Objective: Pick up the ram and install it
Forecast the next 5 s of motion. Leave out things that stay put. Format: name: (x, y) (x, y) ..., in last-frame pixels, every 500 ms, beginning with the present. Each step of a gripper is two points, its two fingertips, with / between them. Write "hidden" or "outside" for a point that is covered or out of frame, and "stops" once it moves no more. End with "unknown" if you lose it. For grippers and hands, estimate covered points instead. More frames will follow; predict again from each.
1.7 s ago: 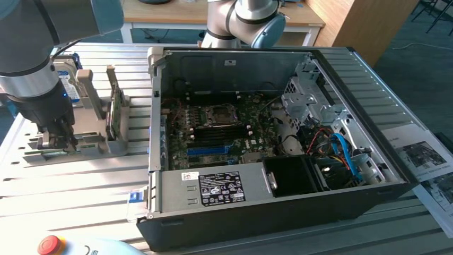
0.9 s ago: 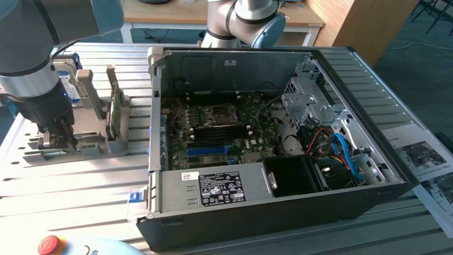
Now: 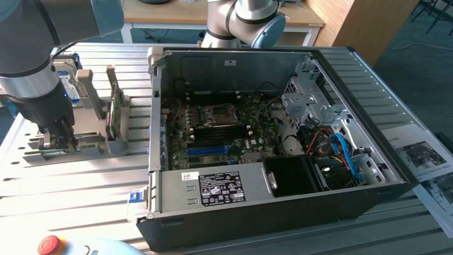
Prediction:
green RAM stick: (62, 151) (62, 151) (62, 151) (62, 151) (62, 151) (61, 151) (61, 150) (59, 148) (57, 145) (56, 143) (54, 141)
gripper: (73, 146)/(72, 150) (73, 146)/(72, 150) (73, 146)/(72, 150) (73, 148)/(72, 149) (73, 148)/(72, 148) (73, 148)/(72, 148) (72, 147)/(72, 148) (71, 145)/(71, 146) (70, 143)/(69, 144) (68, 141)/(68, 141) (66, 138)/(66, 139)

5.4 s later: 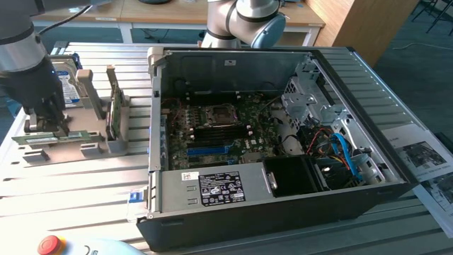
green RAM stick: (51, 137) (47, 133) (43, 128) (39, 123) (35, 118) (31, 113) (28, 109) (25, 104) (21, 100) (19, 97) (20, 96)
gripper: (64, 135)/(64, 135) (61, 130)/(61, 131) (58, 126)/(58, 126) (54, 121)/(54, 121) (51, 116)/(51, 116) (47, 111)/(47, 111) (43, 105)/(43, 106) (40, 100)/(39, 101) (36, 96)/(36, 96) (33, 92)/(32, 93) (32, 90)/(31, 91)

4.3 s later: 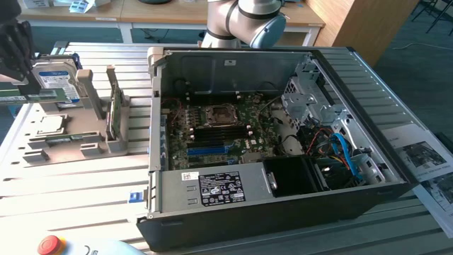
green RAM stick: (19, 97) (20, 96) (21, 96) (22, 95) (24, 94) (28, 95) (33, 95) (38, 96) (38, 95) stops
gripper: (34, 93)/(34, 94) (32, 90)/(31, 91) (32, 90)/(31, 91) (33, 90)/(33, 91) (38, 91)/(38, 91) (44, 91)/(43, 92) (49, 92)/(49, 92) (53, 92)/(53, 92) (53, 91)/(53, 92) (52, 89)/(52, 90) (51, 88)/(51, 89)

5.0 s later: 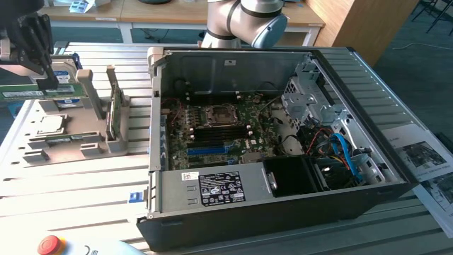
green RAM stick: (37, 92) (41, 92) (46, 92) (51, 92) (55, 92) (64, 92) (72, 92) (81, 92) (89, 92) (97, 91) (106, 91)
gripper: (51, 88)/(51, 89) (52, 88)/(52, 89) (58, 88)/(58, 89) (65, 88)/(64, 89) (72, 88)/(72, 89) (80, 89)/(80, 89) (89, 89)/(89, 89) (97, 89)/(97, 89) (105, 89)/(105, 89) (113, 89)/(113, 89) (121, 89)/(121, 89)

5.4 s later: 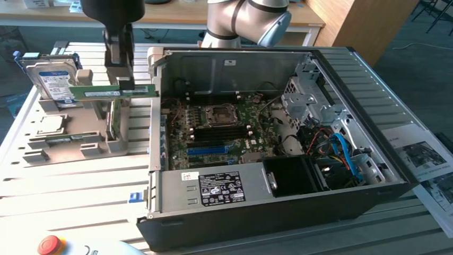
green RAM stick: (113, 91) (121, 91) (129, 91) (138, 91) (147, 91) (156, 91) (164, 91) (173, 91) (183, 91) (191, 92) (200, 92)
gripper: (128, 89)/(128, 89) (136, 89)/(136, 89) (145, 89)/(145, 89) (153, 89)/(153, 89) (161, 89)/(161, 89) (170, 89)/(170, 89) (179, 89)/(179, 89) (187, 89)/(187, 89) (196, 89)/(196, 90) (205, 89)/(205, 90) (214, 89)/(215, 90)

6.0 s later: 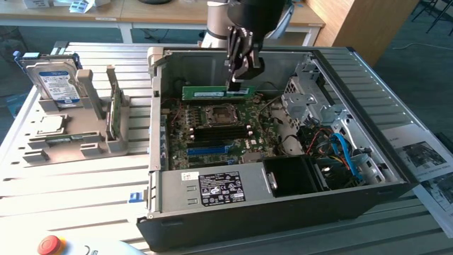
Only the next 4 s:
green RAM stick: (218, 93) (225, 93) (230, 93) stops
gripper: (231, 90)/(232, 90) (239, 90)/(239, 90) (243, 90)/(244, 90) stops

